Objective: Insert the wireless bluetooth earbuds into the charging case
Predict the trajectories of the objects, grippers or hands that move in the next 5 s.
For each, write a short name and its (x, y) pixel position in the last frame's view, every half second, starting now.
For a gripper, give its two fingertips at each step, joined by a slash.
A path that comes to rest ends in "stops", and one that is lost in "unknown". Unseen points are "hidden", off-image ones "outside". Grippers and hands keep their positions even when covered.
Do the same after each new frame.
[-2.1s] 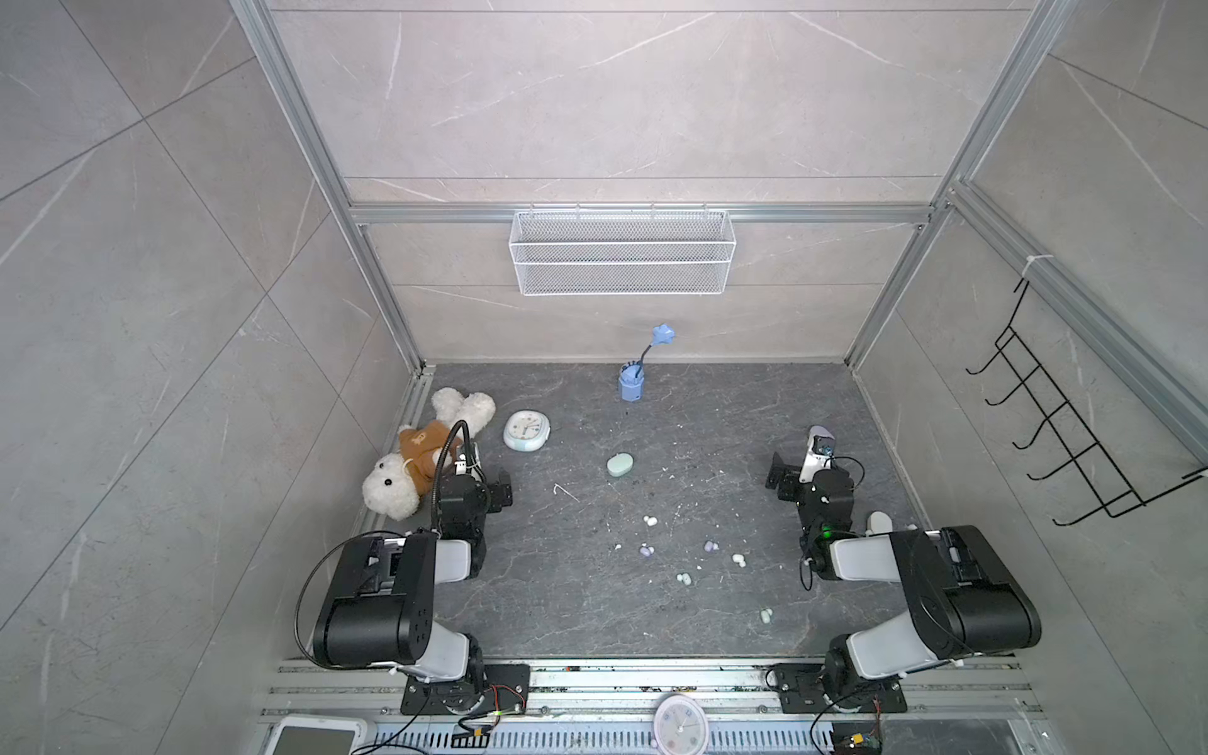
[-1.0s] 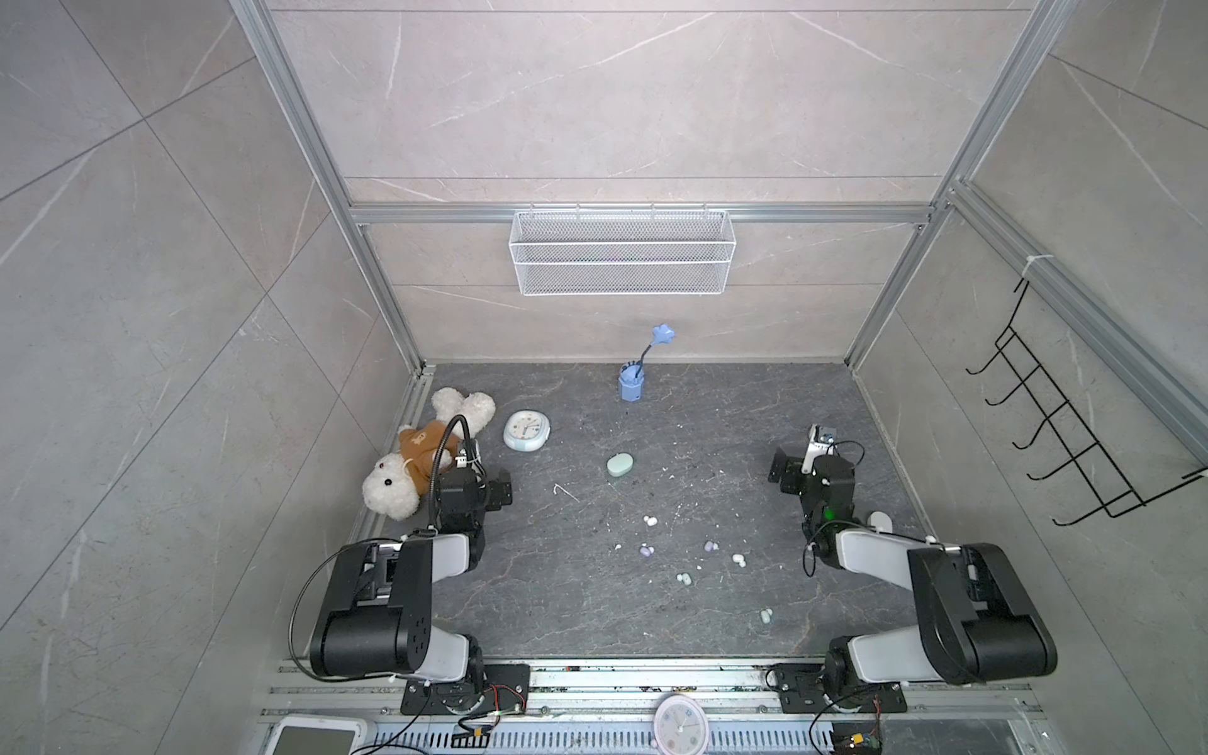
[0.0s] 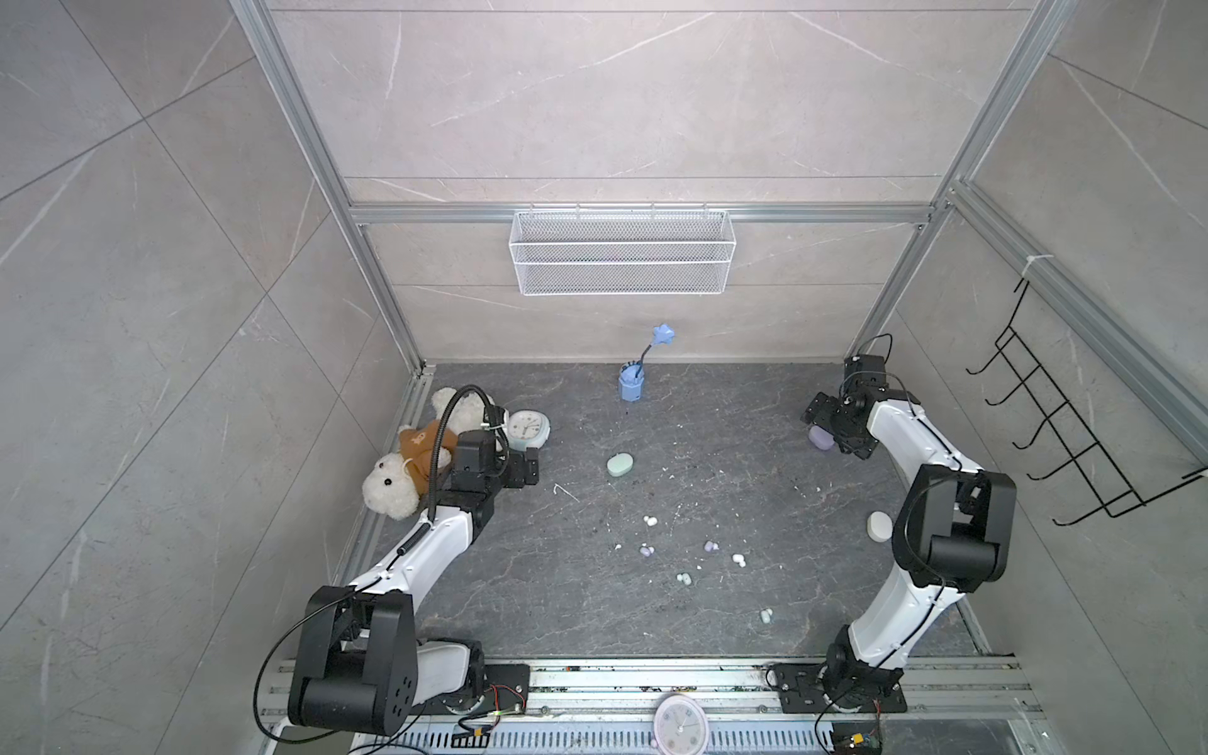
purple charging case: (821, 438) (821, 438) (820, 438) (810, 435) (791, 427) (793, 425) (793, 425) (790, 425) (786, 427) stops
robot's right gripper: (810, 419)/(851, 444) (806, 416)/(842, 442) (798, 410)/(833, 432) (788, 421)/(823, 442) (765, 409)/(800, 428) (767, 408)/(806, 421) (764, 386)/(801, 395) (763, 415)/(801, 423) stops

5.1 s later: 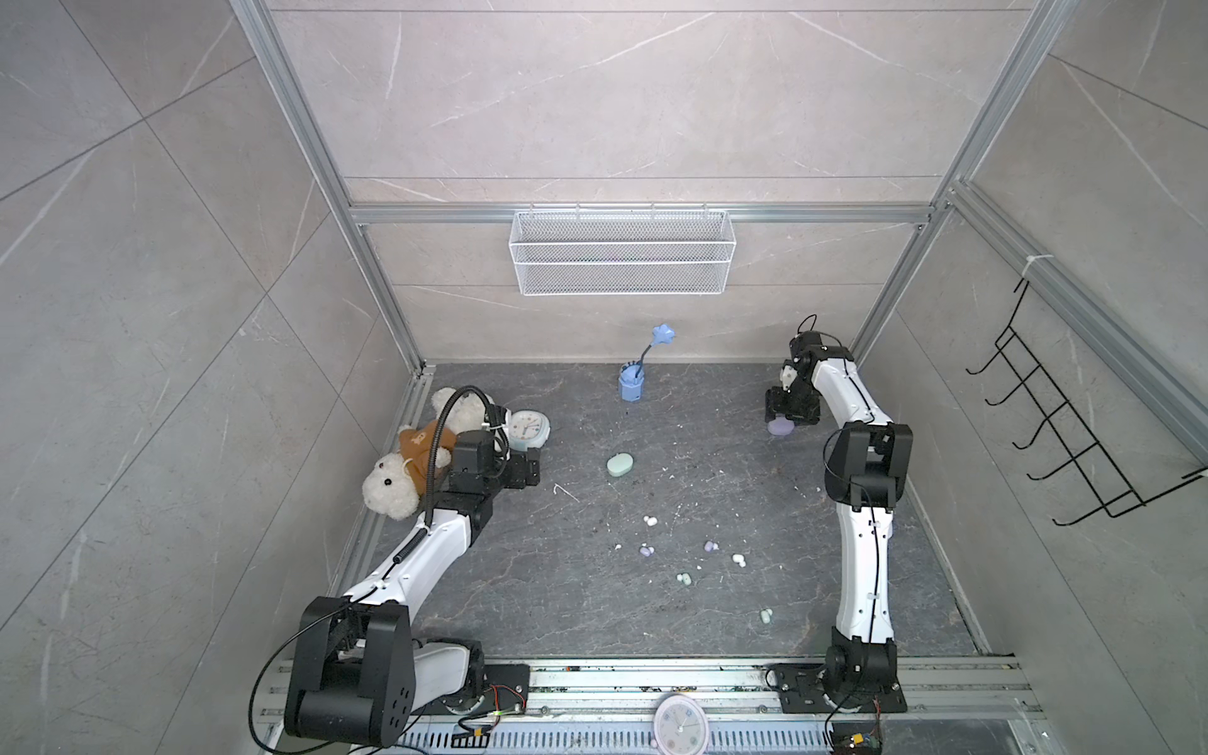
purple charging case: (780, 427) (780, 429) (779, 432) (762, 451) (732, 472) (703, 498) (679, 512) (668, 513) (662, 514) stops
robot's left gripper: (494, 450)/(538, 452) (494, 450)/(538, 452) (496, 450)/(539, 452) (514, 452)/(559, 459) (585, 464)/(624, 490) (638, 482)/(665, 524) (648, 498)/(671, 546) (651, 500)/(670, 542) (654, 501)/(668, 534) stops
robot's right gripper: (766, 419)/(795, 423) (765, 425)/(792, 427) (766, 430)/(790, 432) (749, 448)/(775, 451) (720, 472)/(749, 474) (692, 498)/(720, 502) (664, 504)/(689, 511) (652, 504)/(675, 513) (647, 503)/(669, 513) stops

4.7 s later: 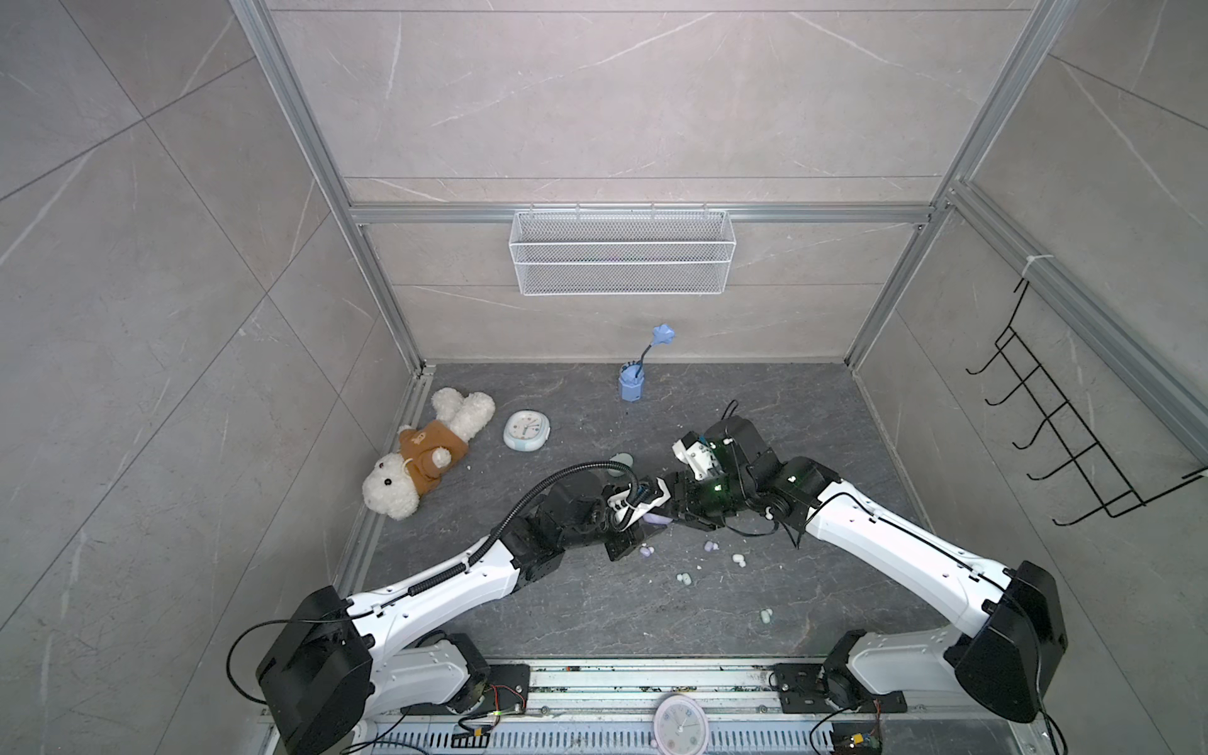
robot's left gripper: (655, 504)/(665, 528) (655, 508)/(664, 532) (655, 509)/(663, 531) (656, 509)/(663, 531) (652, 516)/(661, 538) (664, 517)/(671, 539) stops
robot's right gripper: (643, 508)/(664, 516) (641, 510)/(663, 519) (641, 511)/(663, 520) (639, 509)/(665, 520) (651, 499)/(686, 513) (692, 513)/(727, 492) (676, 545)/(702, 500) (676, 535)/(706, 491) (680, 522)/(714, 479) (678, 500)/(717, 462) (677, 504)/(716, 468)

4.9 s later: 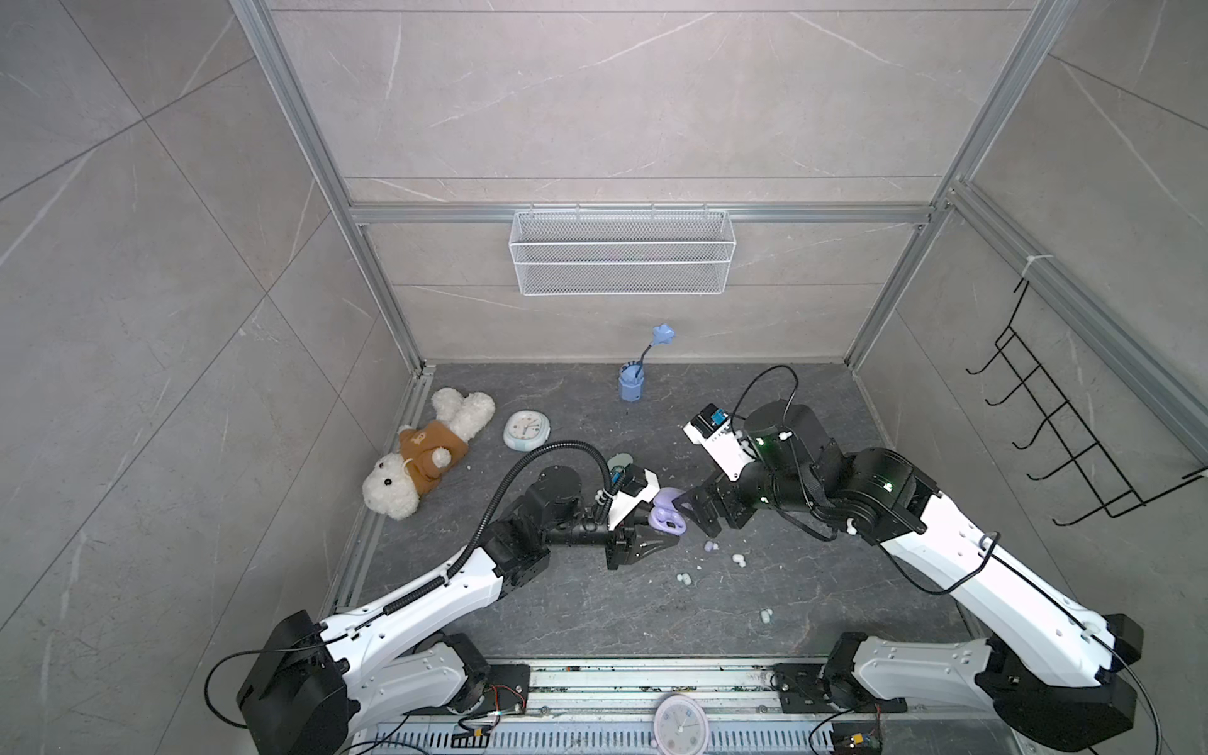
purple charging case: (666, 513) (654, 515) (645, 514) stops
robot's left gripper: (672, 519)/(677, 540) (657, 523)/(664, 543) (648, 521)/(656, 541) stops
robot's right gripper: (675, 503)/(713, 465) (697, 493)/(741, 478) (686, 522)/(731, 531) (679, 527)/(721, 538) (673, 531)/(714, 539) (674, 543)/(713, 551) stops

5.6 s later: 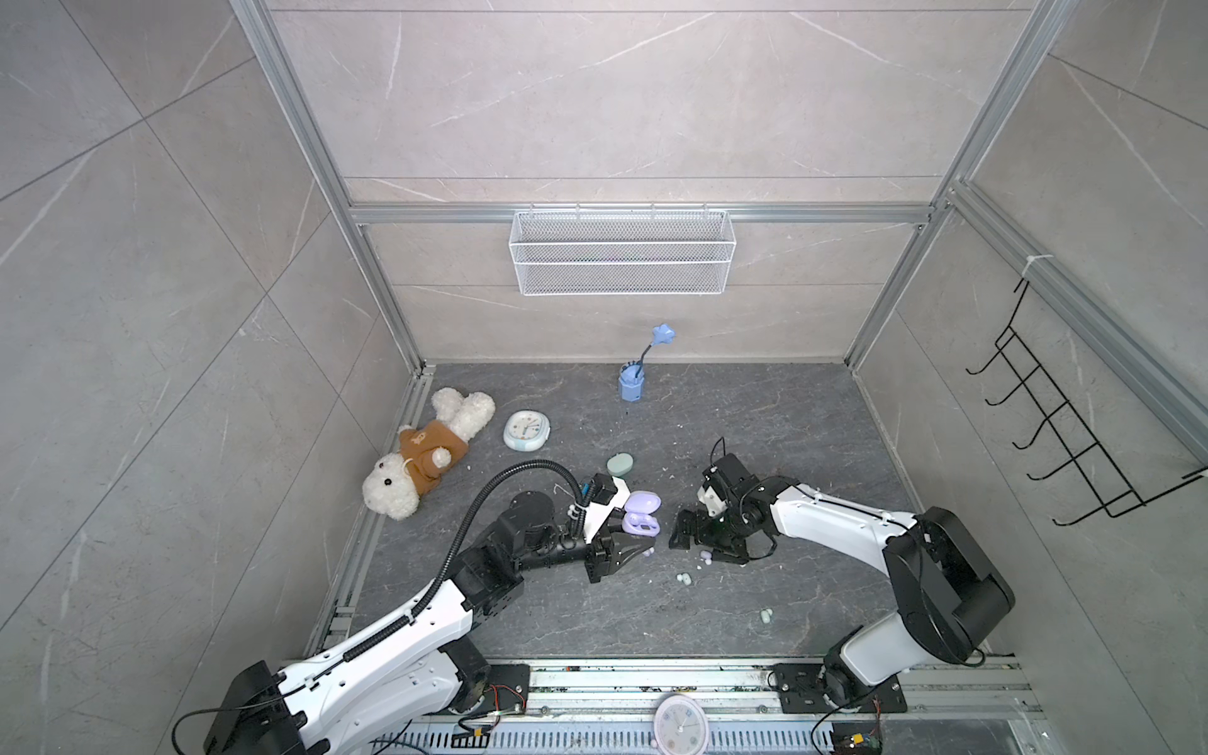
purple charging case: (642, 513) (642, 513) (642, 513) (640, 513) (640, 513) (640, 513) (640, 513) (640, 510) (645, 496) (657, 477) (666, 470)
purple earbud: (706, 557) (697, 562) (696, 566) (697, 566) (697, 567) (697, 568) (699, 568) (700, 568) (703, 539) (703, 501) (694, 480)
robot's left gripper: (644, 522)/(654, 541) (644, 522)/(653, 541) (644, 522)/(653, 541) (643, 521)/(652, 541) (643, 521)/(652, 541) (643, 521)/(652, 540) (642, 520)/(651, 540) (642, 518)/(651, 538) (651, 508)/(661, 525) (661, 481)/(670, 498) (677, 475)/(683, 493)
robot's right gripper: (670, 546)/(710, 557) (661, 548)/(701, 558) (672, 542)/(705, 547) (684, 552)/(703, 558) (689, 557)/(704, 563) (690, 561)/(702, 566) (692, 563)/(700, 566) (692, 562)/(700, 565) (700, 533)/(707, 536) (700, 487)/(706, 489) (689, 467)/(694, 469)

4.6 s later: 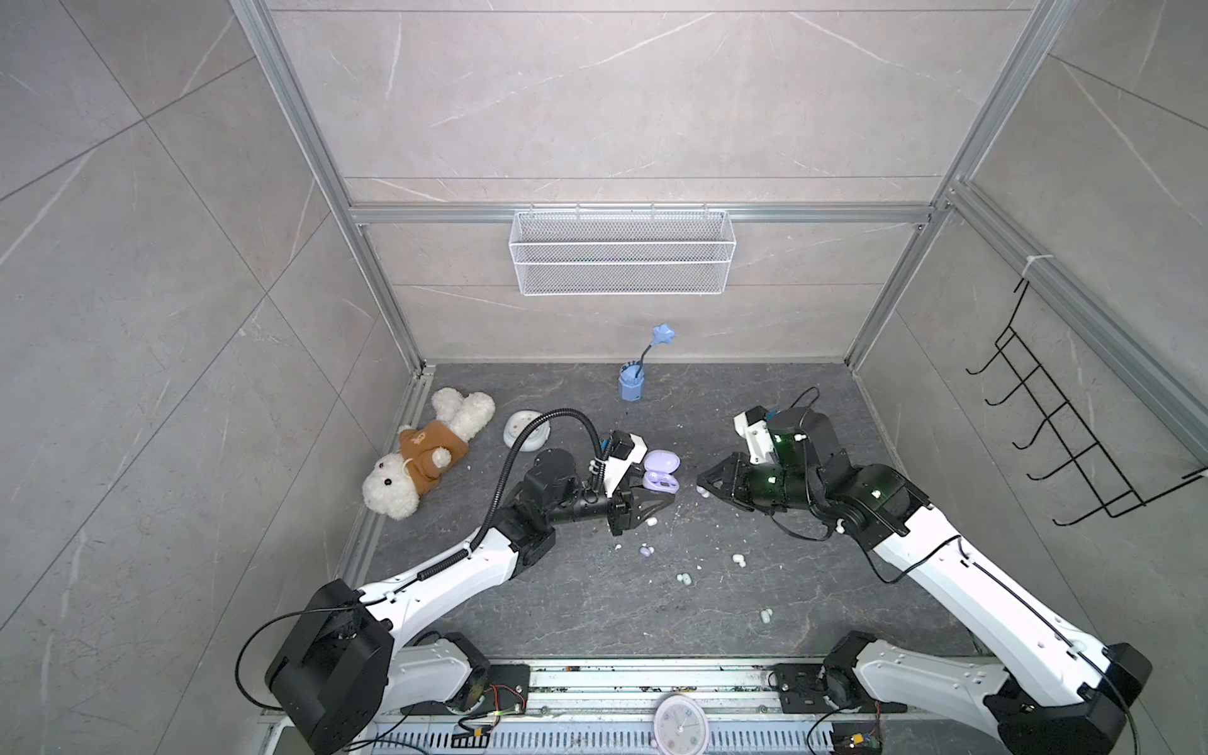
purple charging case: (661, 472) (668, 469) (674, 466) (676, 464) (675, 463) (674, 462) (656, 470) (625, 480) (606, 500) stops
purple earbud: (702, 491) (691, 477) (681, 464) (679, 465) (675, 467) (672, 468) (651, 479) (617, 489) (598, 509) stops
robot's left gripper: (665, 482)/(673, 498) (679, 476)/(684, 494) (682, 475)/(686, 494) (683, 473)/(687, 493) (684, 473)/(687, 492) (683, 472)/(687, 491) (661, 474)/(666, 492) (632, 489)/(637, 509) (615, 509)/(621, 529) stops
robot's right gripper: (698, 480)/(704, 483) (688, 463)/(692, 465) (681, 461)/(685, 463) (680, 460)/(684, 462) (675, 456)/(687, 460) (670, 454)/(690, 461) (687, 458)/(708, 465) (681, 500)/(712, 509) (641, 539)/(667, 535) (631, 546)/(657, 540) (627, 550)/(654, 544)

